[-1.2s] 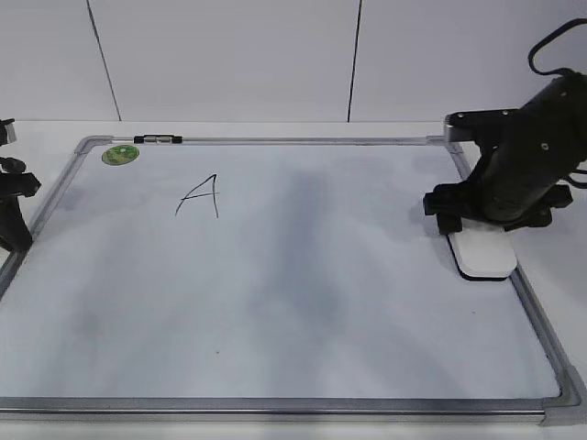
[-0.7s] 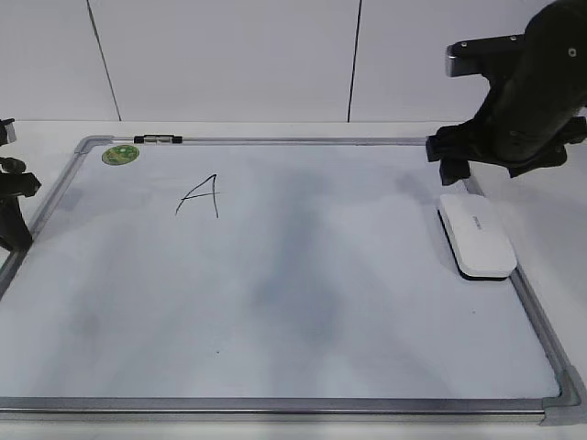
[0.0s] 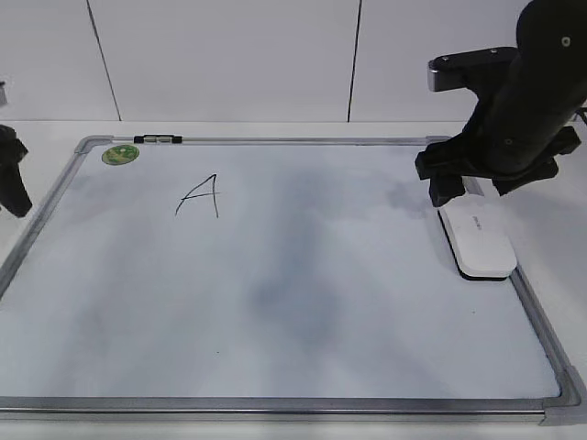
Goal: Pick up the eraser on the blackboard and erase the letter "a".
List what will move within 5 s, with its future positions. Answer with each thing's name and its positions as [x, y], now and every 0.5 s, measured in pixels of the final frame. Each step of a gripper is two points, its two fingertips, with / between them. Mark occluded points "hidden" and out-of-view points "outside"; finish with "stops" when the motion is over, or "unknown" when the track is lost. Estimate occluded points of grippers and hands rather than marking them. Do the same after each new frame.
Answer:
robot's left gripper: [53, 198]/[79, 195] outside/[24, 98] outside outside outside outside outside outside outside stops
robot's right gripper: [432, 202]/[490, 192] [471, 197]/[534, 183] [538, 220]/outside outside outside stops

